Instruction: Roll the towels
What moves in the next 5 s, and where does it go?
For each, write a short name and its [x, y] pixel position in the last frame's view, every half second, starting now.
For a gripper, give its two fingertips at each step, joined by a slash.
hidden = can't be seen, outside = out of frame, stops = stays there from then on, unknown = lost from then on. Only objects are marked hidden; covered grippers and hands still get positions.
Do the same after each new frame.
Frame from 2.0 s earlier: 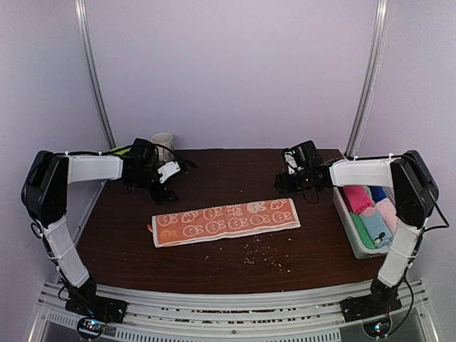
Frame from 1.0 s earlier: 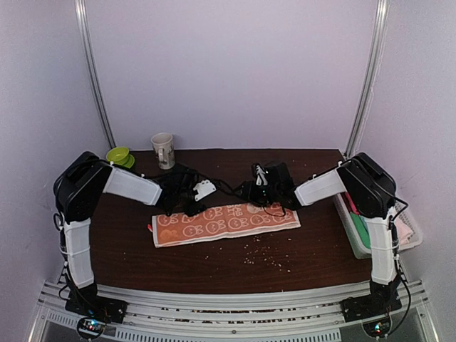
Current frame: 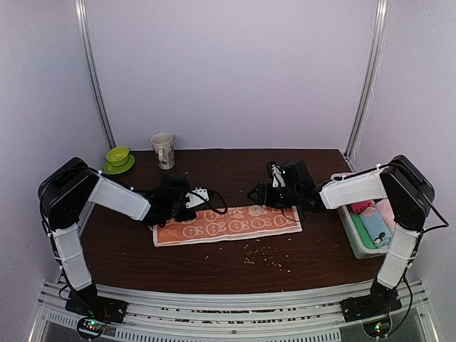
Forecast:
orange bunny-print towel: [227, 224] [225, 226] [223, 229] [222, 232] [210, 229] stops
robot's left gripper: [185, 182]/[193, 207] [214, 168]/[223, 193] [220, 206]/[224, 223] [210, 209]/[213, 236] [195, 194]/[203, 219] [143, 190]/[157, 210] [137, 191]/[151, 212] [134, 187]/[147, 208] [138, 174]/[152, 195] [128, 168]/[145, 188] [124, 174]/[141, 197]
robot's right gripper: [249, 195]/[261, 198] [259, 199]/[269, 202] [267, 203]/[276, 206] [275, 201]/[285, 204] [267, 191]/[278, 194] [257, 203]/[266, 209] [262, 205]/[271, 211] [269, 204]/[280, 211] [267, 190]/[279, 195] [259, 197]/[277, 199] [276, 216]/[292, 218]

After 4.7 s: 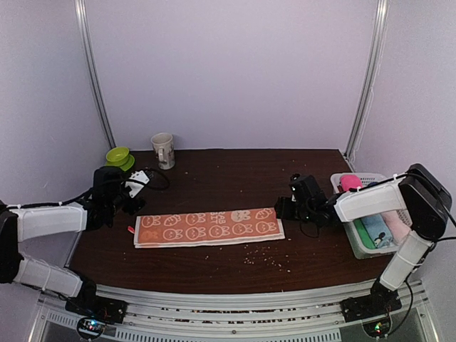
orange bunny-print towel: [209, 228] [209, 228] [212, 228] [214, 227] [229, 224] [237, 220] [225, 221] [219, 224] stops
robot's right gripper: [275, 207]/[292, 209] [277, 222]/[290, 225] [272, 225]/[280, 227] [280, 226]/[281, 226] [304, 203]/[304, 203] [279, 191]/[279, 191] [220, 194]/[221, 194] [202, 208]/[203, 208] [195, 205]/[195, 205] [198, 214]/[198, 214] [202, 202]/[202, 202]

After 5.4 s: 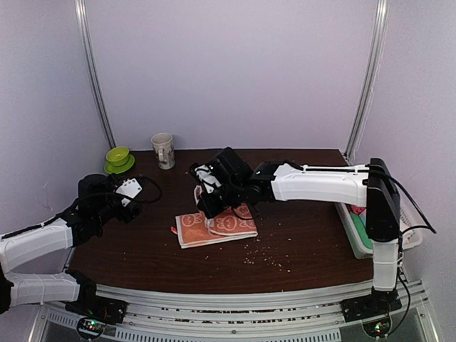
robot's left gripper: [123, 178]/[140, 201] [123, 178]/[140, 201] [124, 180]/[141, 203] [151, 163]/[165, 188] [179, 191]/[186, 208] [185, 207]/[189, 216] [182, 216]/[184, 218] [176, 214]/[180, 221] [174, 182]/[183, 200] [189, 204]/[191, 208] [184, 215]/[186, 218]
robot's right gripper: [199, 207]/[200, 207] [193, 221]/[193, 221] [181, 229]/[187, 225] [214, 213]/[225, 209] [228, 201]/[238, 200] [231, 206]/[239, 206] [234, 206]/[241, 206] [236, 208]/[244, 207] [230, 196]/[247, 193] [217, 217]/[228, 217] [216, 221]/[226, 221]

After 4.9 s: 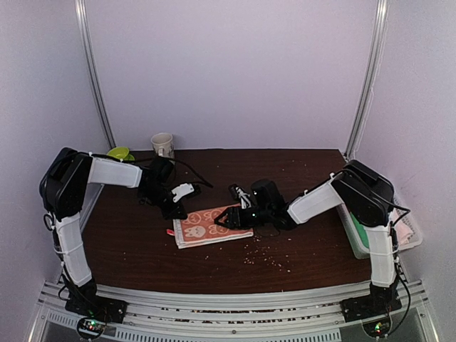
robot's left gripper: [184, 215]/[186, 218] [179, 198]/[186, 214] [184, 208]/[185, 220] [186, 237]/[185, 244] [186, 223]/[186, 243] [183, 199]/[186, 211] [180, 202]/[183, 209] [173, 188]/[182, 208] [160, 197]/[169, 219] [149, 199]/[159, 222] [149, 200]/[159, 223]
robot's right gripper: [216, 221]/[226, 222] [218, 217]/[229, 217] [214, 198]/[226, 199] [222, 202]/[234, 204] [226, 201]/[239, 203] [227, 202]/[240, 201] [230, 230]/[240, 228] [230, 227]/[247, 222] [241, 193]/[267, 184] [241, 204]/[264, 191] [245, 205]/[267, 191]

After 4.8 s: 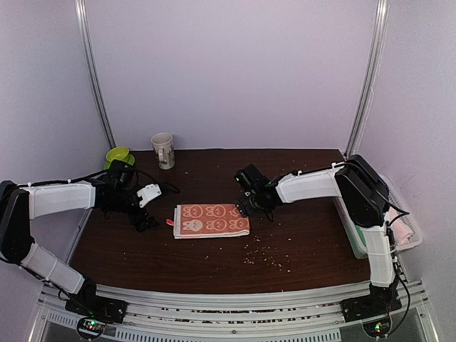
orange bunny-print towel: [212, 221] [226, 221] [232, 231] [232, 232] [233, 229] [236, 221] [238, 216] stops
robot's left gripper: [149, 201]/[159, 224] [149, 198]/[159, 222] [148, 198]/[158, 221] [147, 199]/[158, 222] [147, 198]/[158, 222] [147, 197]/[157, 221] [160, 196]/[165, 223] [208, 226]/[201, 254] [224, 231]/[218, 252] [232, 235]/[229, 249] [229, 242]/[229, 243]
robot's right gripper: [244, 205]/[266, 192] [263, 216]/[285, 200] [261, 246]/[279, 220] [226, 196]/[248, 176] [229, 203]/[249, 185] [234, 200]/[255, 185] [243, 185]/[266, 173] [268, 164]/[297, 156] [284, 194]/[313, 186] [288, 195]/[317, 187] [283, 203]/[312, 190]

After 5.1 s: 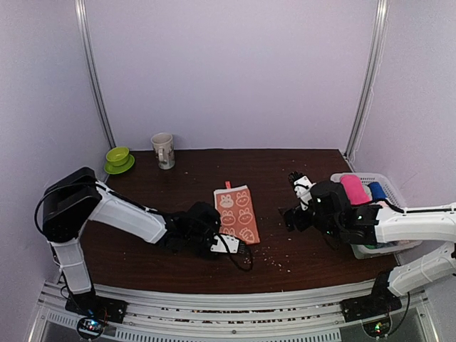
orange bunny-print towel: [236, 216] [229, 223] [226, 224] [224, 225] [222, 226] [220, 225] [219, 224] stops
robot's left gripper: [225, 243]/[225, 243] [213, 248]/[213, 248] [208, 246]/[208, 246] [206, 249]/[205, 249] [204, 248]/[204, 249] [201, 228]/[192, 250] [202, 228]/[196, 248] [200, 235]/[198, 243] [201, 241]/[201, 241] stops
robot's right gripper: [279, 211]/[305, 195] [255, 251]/[265, 221] [240, 266]/[243, 237] [229, 256]/[230, 239] [230, 251]/[231, 250] [228, 251]/[228, 250] [228, 249]/[228, 248] [226, 248]/[226, 247] [228, 247]/[228, 246] [230, 244]/[233, 243] [233, 243]/[234, 242]

